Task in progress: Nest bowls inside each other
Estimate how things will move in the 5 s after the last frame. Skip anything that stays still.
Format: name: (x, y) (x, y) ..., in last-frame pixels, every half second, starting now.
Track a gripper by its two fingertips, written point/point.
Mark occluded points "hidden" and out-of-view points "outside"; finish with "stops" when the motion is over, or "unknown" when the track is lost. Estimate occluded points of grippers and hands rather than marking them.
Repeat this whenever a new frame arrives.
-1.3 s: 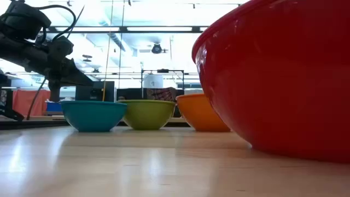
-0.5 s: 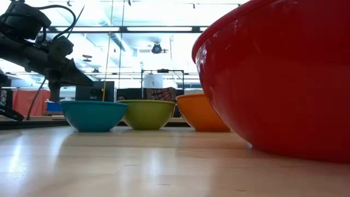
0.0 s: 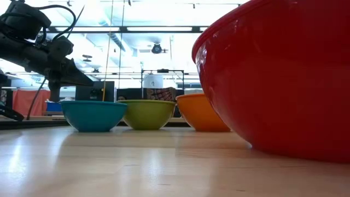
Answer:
robot's left gripper: (92, 85)/(93, 84) (92, 85)/(93, 84) (97, 73)/(97, 73) (97, 69)/(97, 68) (100, 60)/(101, 60) (104, 44)/(104, 43) (96, 28)/(96, 28) (111, 39)/(111, 38) (128, 50)/(128, 49) (141, 42)/(141, 41) (142, 46)/(142, 45)
robot's right gripper: (287, 74)/(287, 76) (287, 74)/(287, 76) (287, 74)/(287, 76) (287, 74)/(287, 75) (287, 74)/(287, 75) (284, 69)/(285, 70) (280, 23)/(281, 27) (255, 28)/(256, 32) (215, 38)/(216, 42) (200, 25)/(200, 30) (230, 74)/(232, 75)

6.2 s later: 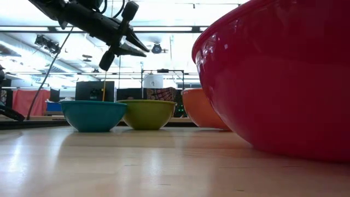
orange bowl: (217, 109) (219, 111) hidden (252, 16) (253, 7) (255, 15) (265, 37) hidden hidden hidden hidden
large red bowl: (290, 78) (290, 78) (290, 78) (290, 78) (290, 78) (290, 78) (290, 78) (292, 78) (299, 78) stops
robot's left gripper: (147, 55)/(149, 52) (146, 58)/(151, 49) (143, 60)/(149, 51) (139, 63)/(145, 56) (149, 44)/(153, 36) (150, 20)/(153, 10) (128, 44)/(133, 35) (121, 56)/(127, 48) (121, 56)/(127, 49) (123, 51)/(128, 42) (121, 48)/(126, 40)
robot's right gripper: (239, 124)/(244, 125) (239, 115)/(240, 115) (241, 91)/(241, 92) (238, 52)/(238, 54) (236, 32)/(234, 36) (252, 44)/(252, 47) (289, 74)/(289, 76) (298, 66)/(295, 76) (298, 52)/(297, 63) (258, 49)/(263, 58) (199, 84)/(206, 90)

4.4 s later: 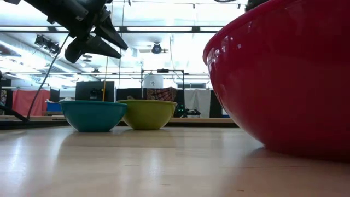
teal bowl: (94, 115) (94, 115) (94, 115) (94, 115) (91, 115) (88, 115) (85, 115) stops
green bowl: (147, 114) (147, 114) (147, 114) (147, 114) (148, 114) (151, 114) (157, 113) (176, 85) (212, 12) hidden hidden
robot's left gripper: (122, 55)/(127, 47) (121, 47)/(126, 39) (121, 48)/(127, 40) (121, 49)/(127, 40) (121, 49)/(127, 41) (122, 47)/(128, 39) (122, 48)/(127, 40) (117, 48)/(122, 40) (106, 56)/(111, 50) (107, 60)/(113, 54) (94, 83)/(103, 77)
robot's right gripper: (282, 52)/(284, 60) (208, 76)/(214, 83) (175, 92)/(183, 96) (172, 98)/(182, 102) (173, 106)/(184, 109) (172, 111)/(178, 113) (173, 109)/(174, 109) (178, 78)/(178, 79) (198, 21)/(197, 24) (263, 43)/(260, 45) (273, 62)/(265, 68)

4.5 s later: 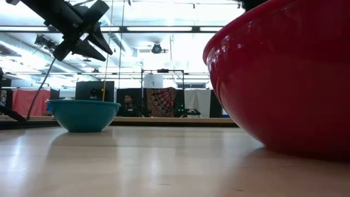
teal bowl: (84, 115) (84, 115) (84, 115) (89, 109) (114, 81) (139, 53) (184, 25) hidden hidden hidden hidden
robot's left gripper: (107, 60)/(113, 54) (94, 83)/(103, 77) (81, 99)/(92, 97) (70, 111)/(81, 111) (77, 119)/(81, 120) (124, 85)/(124, 85) (168, 44)/(168, 44) (238, 29)/(238, 29) (282, 42)/(283, 42) (290, 39)/(299, 35) (247, 43)/(256, 39)
robot's right gripper: (263, 43)/(260, 45) (273, 62)/(265, 68) outside/(259, 20) outside/(225, 3) outside/(221, 4) (235, 5)/(231, 19) (242, 9)/(240, 18) outside/(257, 5) outside/(256, 1) outside/(252, 5) (247, 0)/(251, 6)

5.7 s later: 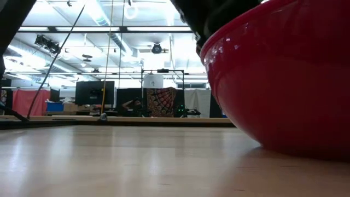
small pink bowl: hidden hidden hidden hidden hidden hidden hidden hidden (125, 43) (225, 36) hidden
robot's left gripper: (246, 76)/(252, 75) (204, 45)/(207, 43) (41, 62)/(28, 49) outside outside outside outside outside (137, 58)/(137, 58) (212, 48)/(213, 47) (217, 57)/(217, 57)
robot's right gripper: (246, 0)/(251, 6) (246, 1)/(251, 7) outside/(246, 3) outside/(245, 2) outside/(245, 2) outside/(245, 2) outside/(245, 2) outside/(242, 0) (232, 3)/(236, 9) (254, 10)/(258, 18) (251, 16)/(258, 25)

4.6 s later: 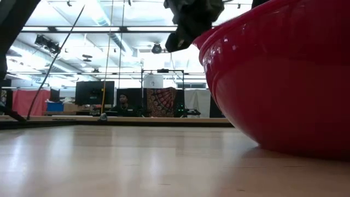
small pink bowl: (232, 44) hidden hidden hidden hidden hidden (277, 6) (277, 5) hidden hidden hidden
robot's left gripper: (213, 52)/(214, 52) (221, 55)/(221, 55) (225, 54)/(225, 53) (225, 54)/(227, 51) (214, 43)/(225, 30) (193, 32)/(202, 24) (185, 25)/(190, 22) (165, 16)/(168, 12) (160, 10)/(163, 4) (151, 4)/(152, 3) (107, 22)/(108, 16)
robot's right gripper: (254, 15)/(259, 23) (251, 19)/(258, 27) (252, 24)/(258, 30) (256, 38)/(257, 38) (261, 36)/(262, 37) (271, 28)/(272, 30) (271, 1)/(271, 4) (279, 46)/(278, 49) (292, 62)/(287, 69) (280, 22)/(277, 37) outside/(257, 16)

